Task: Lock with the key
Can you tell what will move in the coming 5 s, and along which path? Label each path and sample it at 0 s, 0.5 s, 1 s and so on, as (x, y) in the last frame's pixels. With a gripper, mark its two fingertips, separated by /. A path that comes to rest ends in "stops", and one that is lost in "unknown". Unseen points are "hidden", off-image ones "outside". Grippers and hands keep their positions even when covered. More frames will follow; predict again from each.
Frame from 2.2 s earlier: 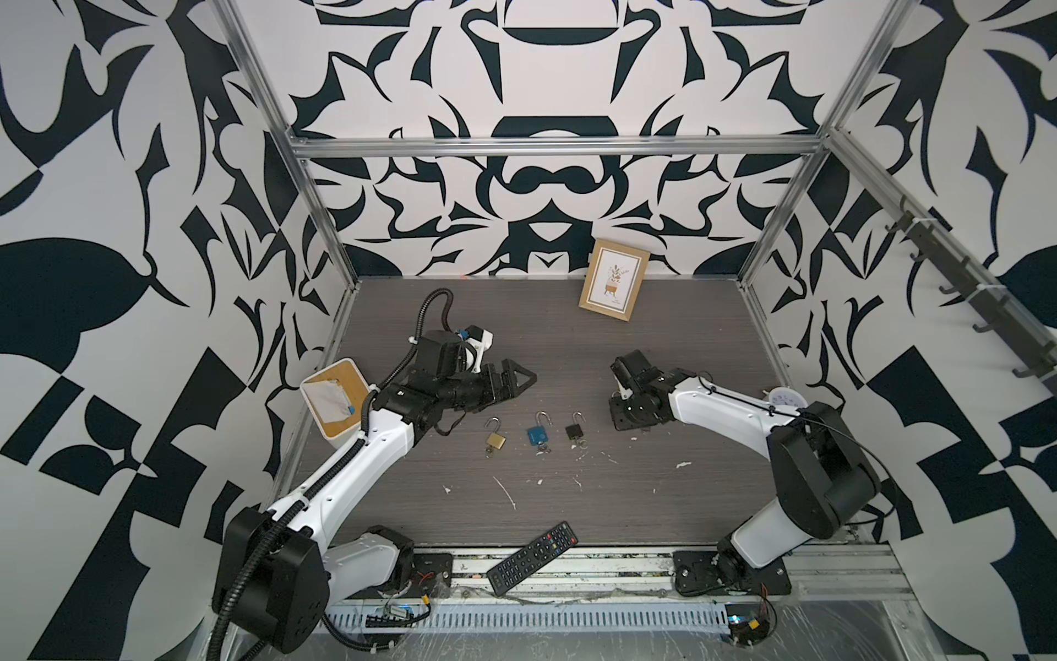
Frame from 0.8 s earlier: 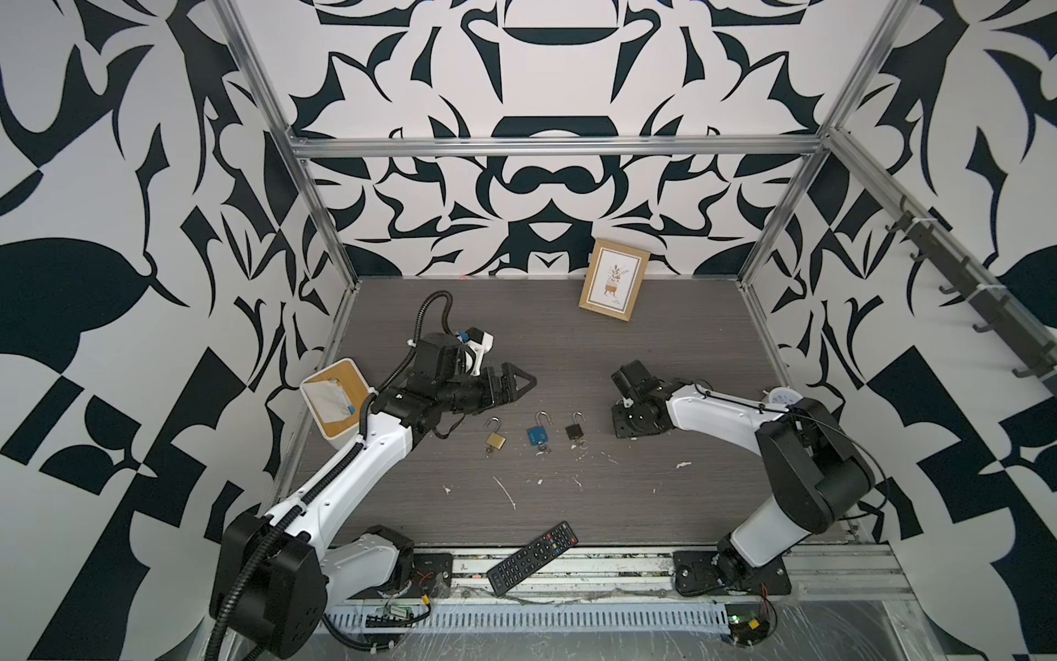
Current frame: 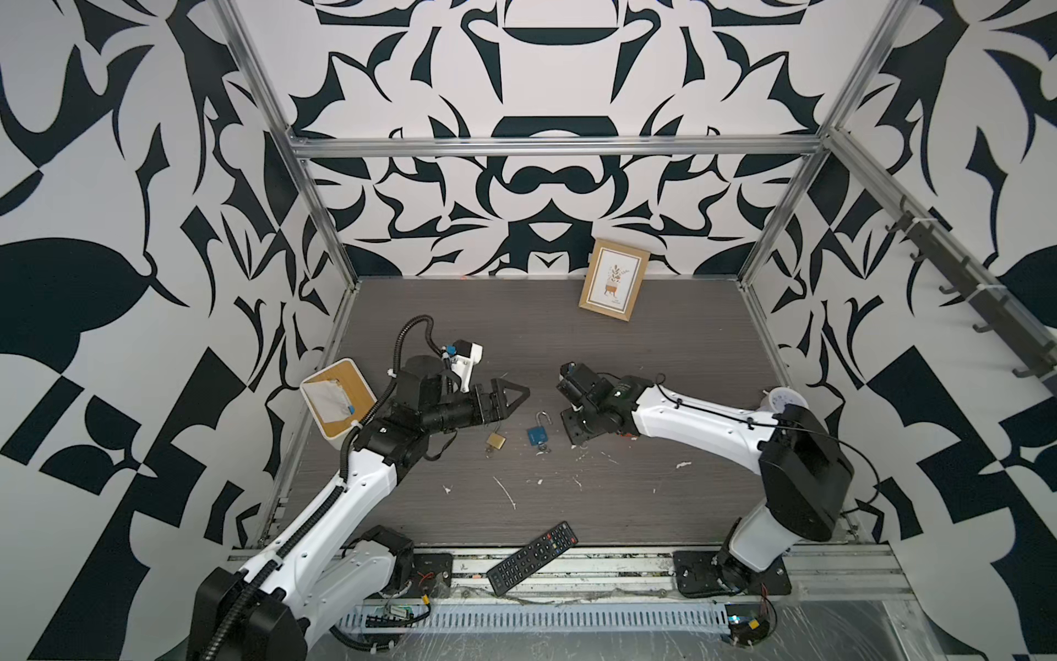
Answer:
robot's left gripper: (502, 399)/(528, 392) (503, 400)/(529, 393) (503, 400)/(529, 394) (503, 401)/(529, 395) (503, 401)/(529, 395) (503, 401)/(529, 395) (499, 405)/(526, 396) (507, 413)/(529, 401) (540, 409)/(555, 401) (555, 410)/(563, 406) (558, 409)/(563, 407)
robot's right gripper: (570, 426)/(588, 419) (569, 438)/(588, 429) (567, 434)/(583, 427) (566, 432)/(581, 426) (567, 433)/(580, 428) (568, 433)/(579, 428) (571, 433)/(582, 428) (566, 428)/(574, 420) (555, 439)/(562, 429) (556, 436)/(564, 426) (553, 429)/(561, 420)

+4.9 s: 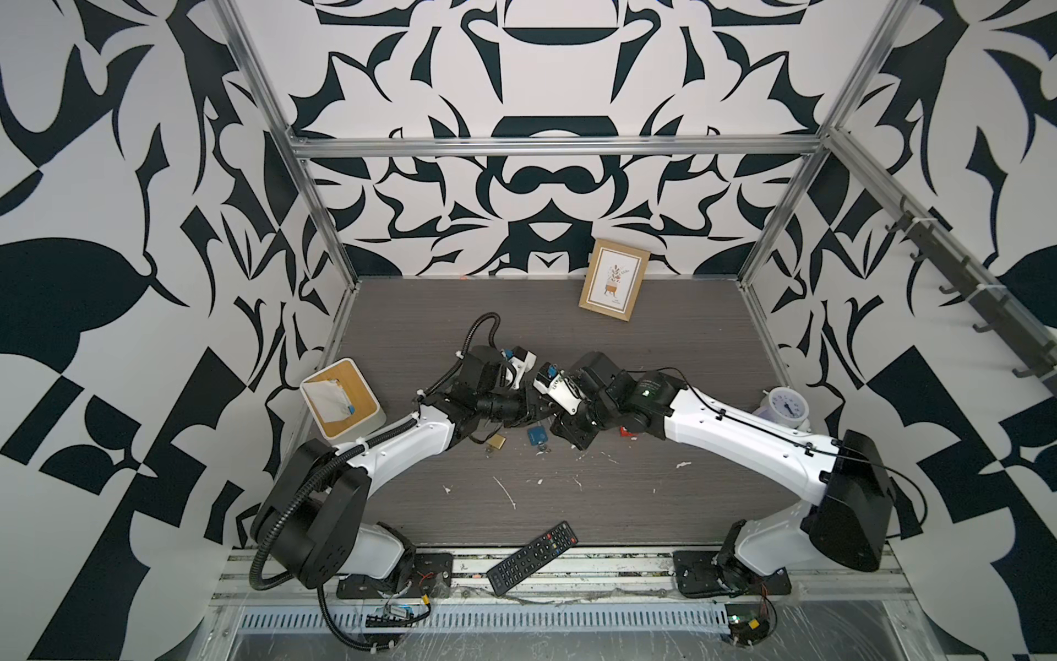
black padlock: hidden hidden hidden (557, 395) (555, 381) (552, 367) (552, 359) (553, 360) (552, 362) stops
small silver key: hidden hidden hidden (569, 408) (567, 393) (567, 380) (568, 373) hidden hidden hidden hidden
robot's left gripper: (558, 409)/(563, 406) (561, 408)/(563, 407) (558, 401)/(559, 400) (558, 382)/(559, 381) (552, 372)/(553, 372) (555, 358)/(556, 357) (557, 354)/(558, 353) (558, 359)/(559, 358) stops
robot's right gripper: (553, 430)/(561, 420) (553, 427)/(560, 418) (554, 414)/(570, 398) (585, 373)/(605, 370) (580, 374)/(582, 390) (581, 362)/(575, 382) (567, 366)/(562, 383) (559, 365)/(553, 378) (559, 364)/(557, 370) (562, 365)/(560, 370) (564, 371)/(562, 376)

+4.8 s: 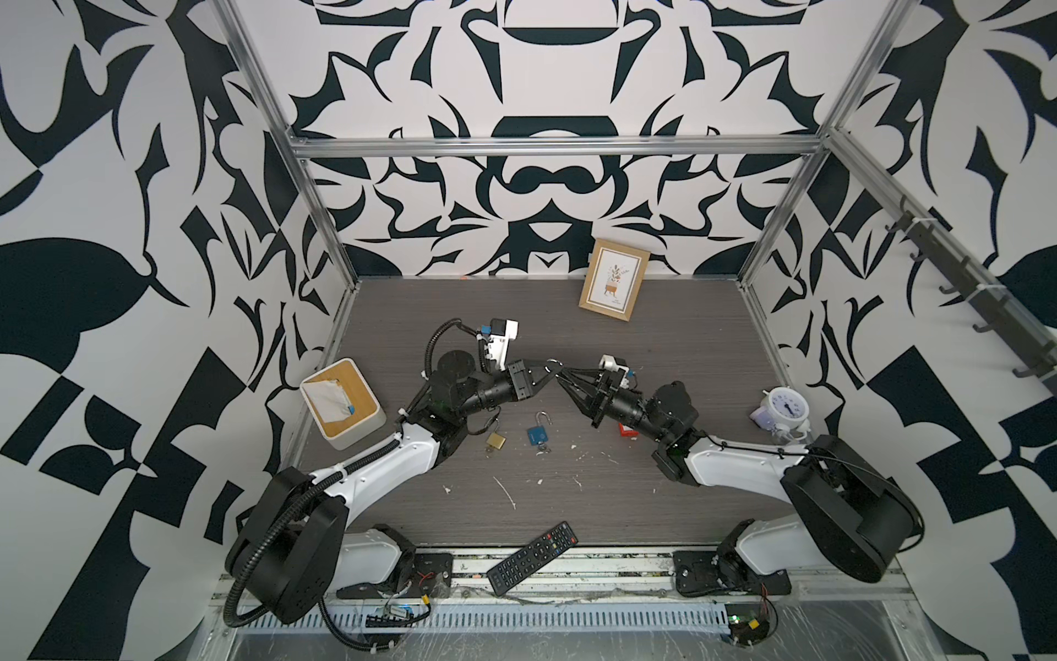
black padlock: (555, 369) (555, 369) (566, 383) (581, 391) stops
robot's left gripper: (557, 365)/(558, 365) (557, 366)/(558, 366) (526, 370)/(538, 366) (529, 393)/(540, 394) (550, 403)/(560, 405) (559, 399)/(566, 401) (572, 396)/(577, 398) (578, 393)/(580, 393) stops
robot's right gripper: (563, 370)/(560, 378) (563, 371)/(562, 375) (573, 375)/(573, 378) (587, 386)/(587, 388) stops

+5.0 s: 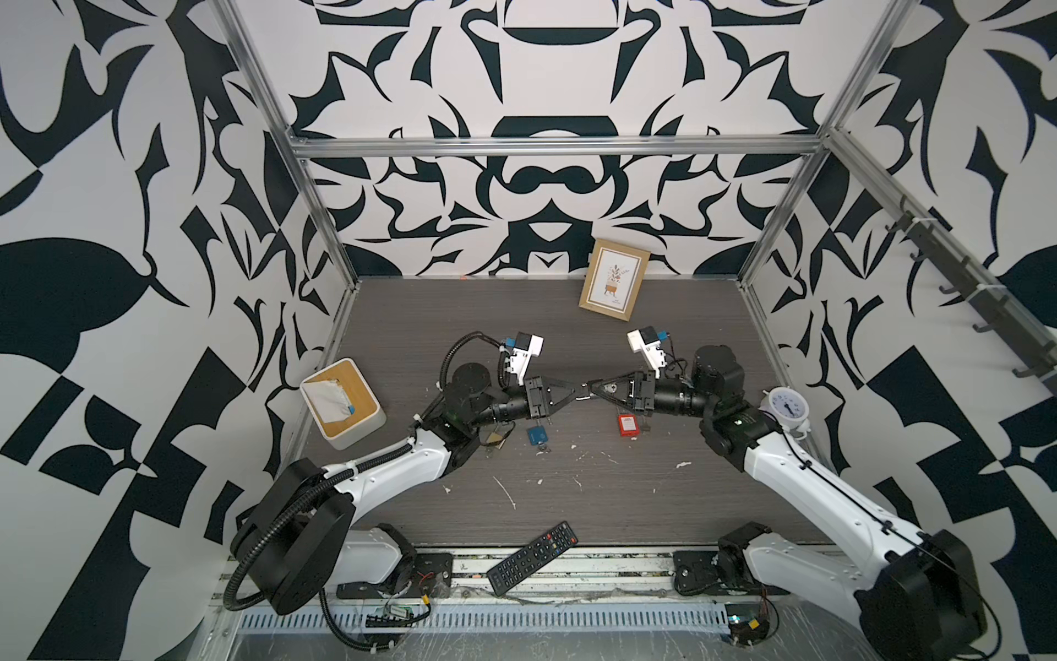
robot's left gripper: (583, 391)/(584, 391) (585, 386)/(586, 386) (579, 383)/(580, 382) (582, 397)/(589, 397) (564, 392)/(572, 395) (570, 407)/(585, 413) (578, 399)/(589, 403) (583, 388)/(587, 388) (582, 391)/(588, 391) (586, 393)/(592, 392) (595, 393)/(598, 391)
robot's right gripper: (591, 389)/(592, 390) (585, 383)/(586, 384) (577, 372)/(578, 373) (578, 384)/(580, 384) (591, 385)/(593, 387) (594, 381)/(595, 384) (594, 380)/(596, 383) (596, 382)/(597, 384) (600, 382)/(601, 384) (604, 380)/(605, 381) (603, 374)/(604, 375)

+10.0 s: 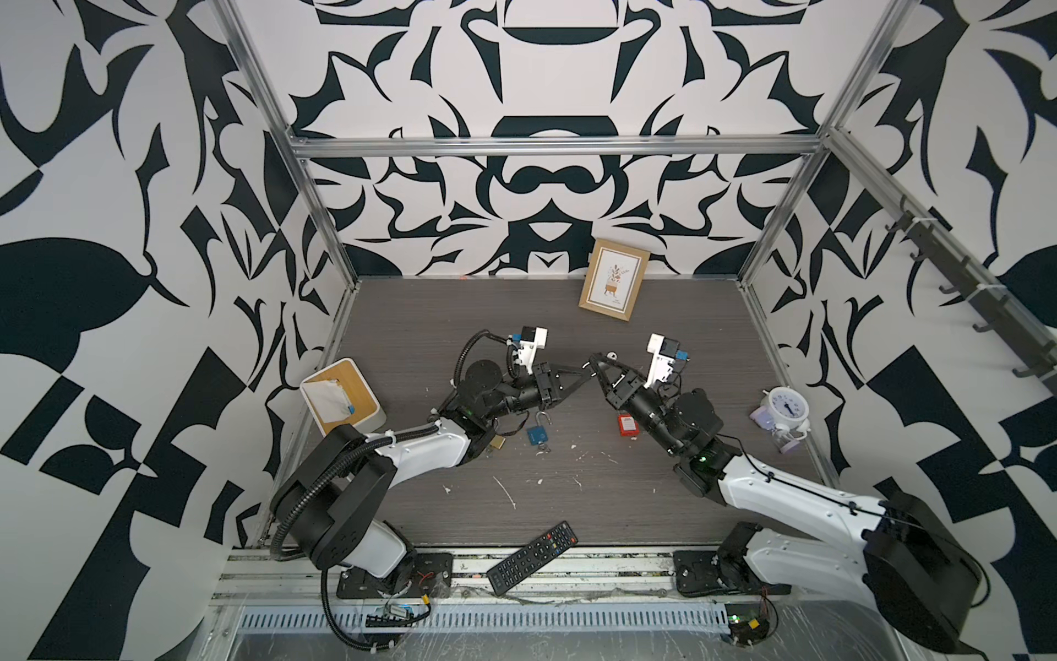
black padlock: (593, 364) (595, 367) (590, 378) (590, 389) (591, 391) (591, 389) (586, 392) (581, 396) (585, 408) stops
small silver key: (611, 355) (613, 357) (606, 366) (605, 376) (606, 378) (607, 376) (602, 383) (599, 391) (603, 403) stops
robot's left gripper: (593, 377)/(594, 376) (595, 380)/(595, 379) (605, 397)/(607, 395) (597, 406)/(603, 404) (590, 400)/(595, 400) (590, 396)/(591, 396) (579, 395)/(580, 395) (577, 405)/(577, 405) stops
robot's right gripper: (586, 362)/(587, 363) (589, 363)/(590, 363) (585, 371)/(587, 371) (588, 379)/(589, 380) (588, 384)/(589, 385) (588, 381)/(588, 382) (599, 387)/(604, 392) (611, 384)/(614, 387) (605, 388)/(605, 390) (604, 398)/(605, 400) (604, 399)/(604, 401)

